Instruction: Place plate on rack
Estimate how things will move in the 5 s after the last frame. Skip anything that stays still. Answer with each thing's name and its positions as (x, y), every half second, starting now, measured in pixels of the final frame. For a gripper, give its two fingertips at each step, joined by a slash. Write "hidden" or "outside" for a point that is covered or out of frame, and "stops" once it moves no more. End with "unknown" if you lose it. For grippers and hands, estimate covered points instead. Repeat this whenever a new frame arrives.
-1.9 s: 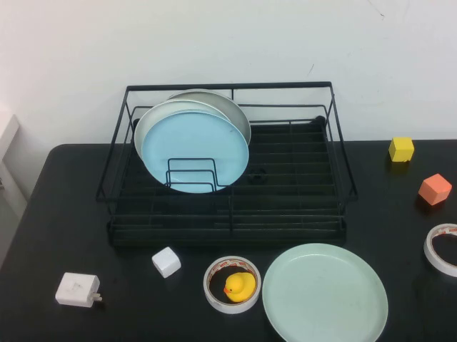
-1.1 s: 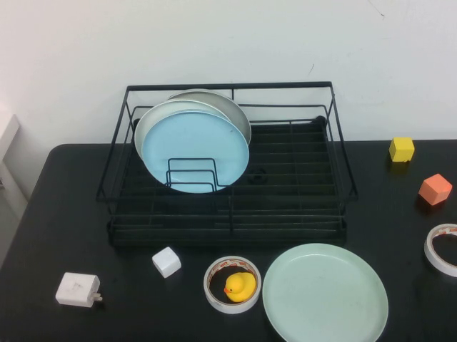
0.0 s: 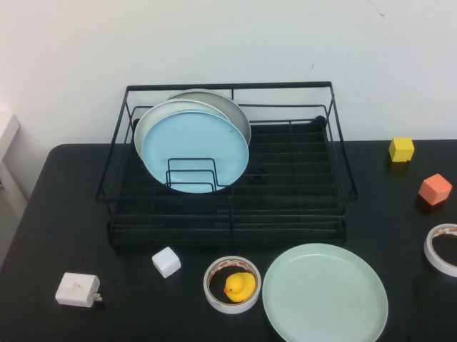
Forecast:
pale green plate: (325, 296) (325, 296) (325, 296) (325, 296) (325, 296) (325, 296) (325, 296) (325, 296) (325, 296) (325, 296) (311, 301)
white tape roll: (232, 285) (232, 285) (232, 285) (232, 285) (232, 285) (232, 285) (232, 285) (232, 285) (232, 285) (232, 285) (222, 285)
yellow rubber duck: (240, 286) (240, 286) (240, 286) (240, 286) (240, 286) (240, 286) (240, 286) (240, 286) (240, 286) (240, 286) (230, 288)
robot's left gripper: outside outside outside outside outside outside outside outside (61, 325)/(61, 325) stops
robot's right gripper: outside outside outside outside outside outside outside outside (415, 305)/(415, 305) (385, 304)/(406, 297) (368, 323)/(384, 315)

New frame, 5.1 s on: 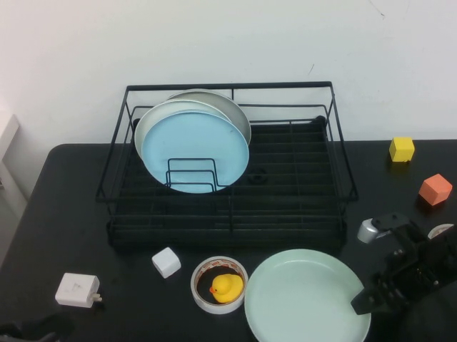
pale green plate: (308, 302) (305, 276) (303, 249) (260, 233) (187, 223) (164, 196) (153, 159) (142, 121) (146, 105) (173, 120) (199, 135)
robot's left gripper: (60, 322)/(60, 322) (81, 309)/(81, 309) (142, 323)/(141, 304) (155, 307)/(163, 300) (140, 278)/(144, 276) (108, 239)/(112, 237) (68, 117)/(75, 117) (98, 60)/(105, 61) (105, 62)/(110, 69) (165, 99)/(167, 106) (175, 104)/(177, 110)
robot's right gripper: (364, 326)/(376, 319) (376, 328)/(377, 328) (393, 240)/(393, 240) (329, 177)/(330, 176) (256, 168)/(257, 167) (229, 155)/(240, 142) (255, 11)/outside (338, 93)/(340, 87) (411, 239)/(411, 238) (456, 287)/(456, 286) outside

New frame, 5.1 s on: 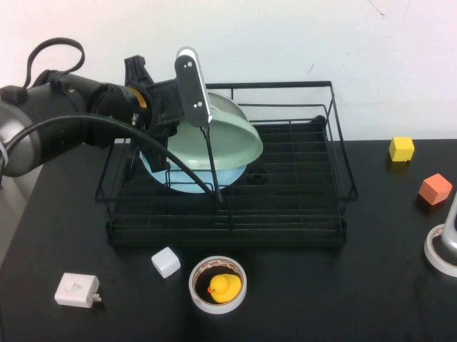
pale green plate: (204, 138) (197, 157) (193, 171) (196, 168) (195, 164) stops
robot's left gripper: (175, 109)/(177, 115) (171, 97)/(182, 123) (152, 41)/(163, 57) (150, 45)/(150, 45) (194, 153)/(194, 153) (159, 92)/(159, 92) (52, 217)/(52, 217) outside outside outside outside

